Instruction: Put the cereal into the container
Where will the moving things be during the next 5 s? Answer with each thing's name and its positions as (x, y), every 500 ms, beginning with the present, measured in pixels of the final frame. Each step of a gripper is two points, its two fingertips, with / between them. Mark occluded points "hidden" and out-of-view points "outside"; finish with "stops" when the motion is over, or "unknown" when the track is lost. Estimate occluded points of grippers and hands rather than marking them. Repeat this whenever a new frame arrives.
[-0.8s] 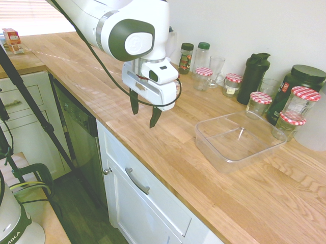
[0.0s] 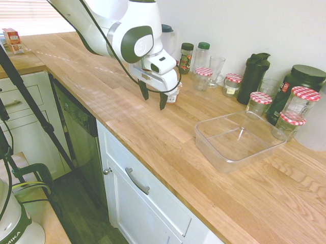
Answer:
small cereal cup: (173, 91) (173, 91) (173, 91) (175, 89) (176, 89) (178, 84) (199, 90) (222, 97) (238, 111) (240, 131) (237, 141)
gripper: (162, 107)/(148, 98) (172, 98)/(158, 91) (174, 97)/(161, 88) (178, 97)/(165, 88) (179, 97)/(165, 91) (178, 90)/(167, 86) (194, 76)/(183, 72) (218, 100)/(207, 92) (243, 120)/(231, 109) (233, 142)/(222, 131) (233, 149)/(223, 138)

